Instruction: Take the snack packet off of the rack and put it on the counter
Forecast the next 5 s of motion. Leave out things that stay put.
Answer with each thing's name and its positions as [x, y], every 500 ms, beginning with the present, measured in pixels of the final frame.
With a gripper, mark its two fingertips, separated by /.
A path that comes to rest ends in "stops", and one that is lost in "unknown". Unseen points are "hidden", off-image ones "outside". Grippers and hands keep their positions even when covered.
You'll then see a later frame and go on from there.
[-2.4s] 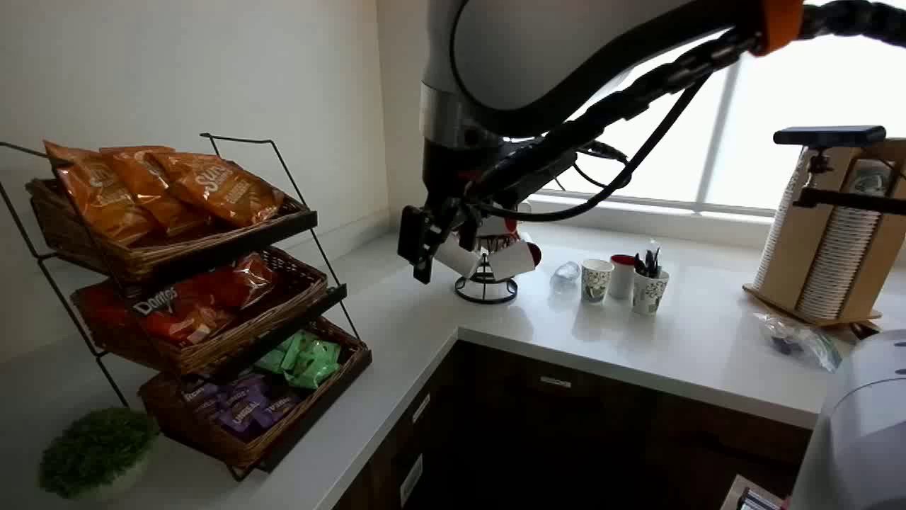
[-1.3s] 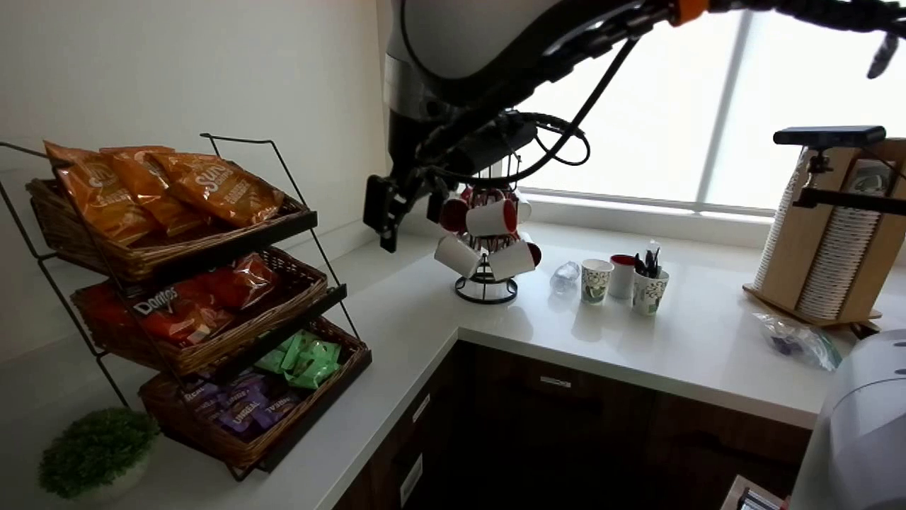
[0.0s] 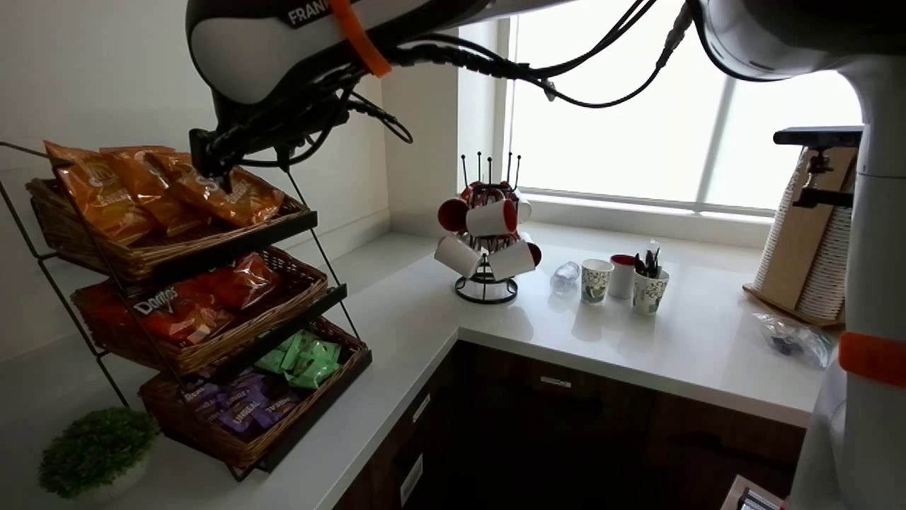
orange snack packet: [228, 190] [228, 190] [228, 190] [228, 190] [228, 190] [228, 190] [228, 190] [228, 190] [227, 189] [223, 175] [246, 150]
gripper: [282, 167]/[230, 187] [282, 164]/[229, 184] [248, 171]/[194, 194] [232, 177]/[183, 200] [213, 184]/[195, 193] [207, 187]/[194, 194] [211, 190]/[194, 199] [206, 197]/[201, 200] [195, 195]/[194, 195] [175, 161]/[175, 162] [225, 112]/[225, 113]

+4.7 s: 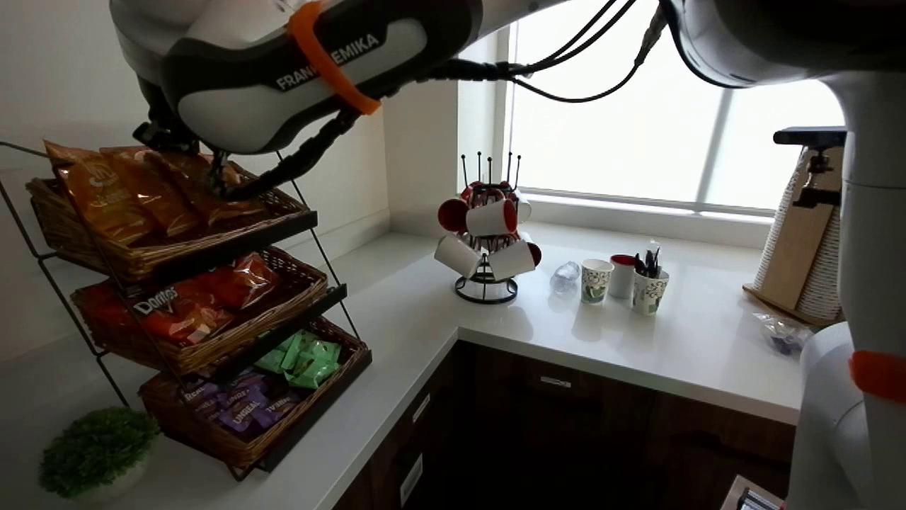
orange snack packet: [221, 167] [259, 142] [366, 153] [477, 167] [566, 182] [595, 200] [624, 218] [652, 236] [677, 253] [672, 315] [667, 341]
gripper: [190, 147]/[189, 148] [243, 97]/[242, 97] [347, 92]/[346, 92] [482, 121]/[482, 122] [538, 141]/[537, 141] [542, 133]/[542, 133] [603, 168]/[603, 168] [647, 217]/[646, 217] [672, 236]/[671, 236] [681, 242]/[674, 250] [662, 225]/[640, 253]

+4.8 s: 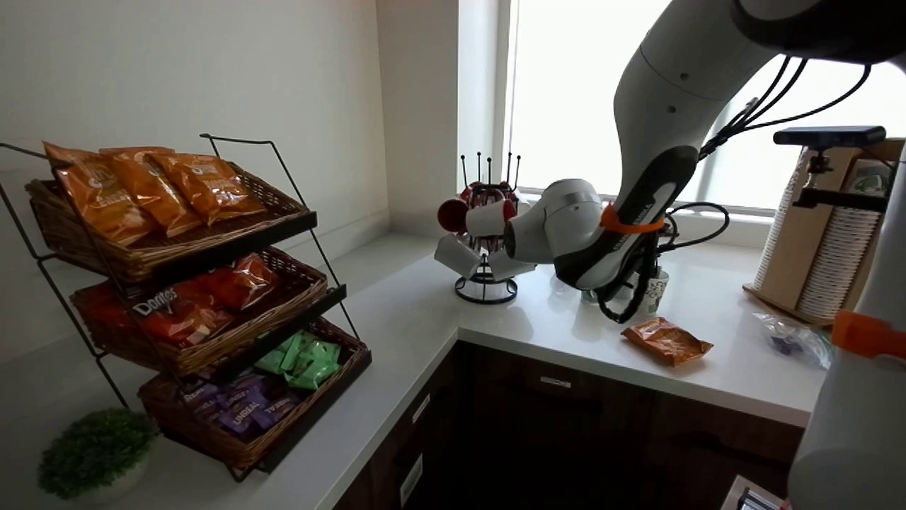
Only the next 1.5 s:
gripper: [673, 231]/[657, 250] [645, 205]/[614, 245] [650, 158]/[602, 200] [646, 141]/[593, 167]

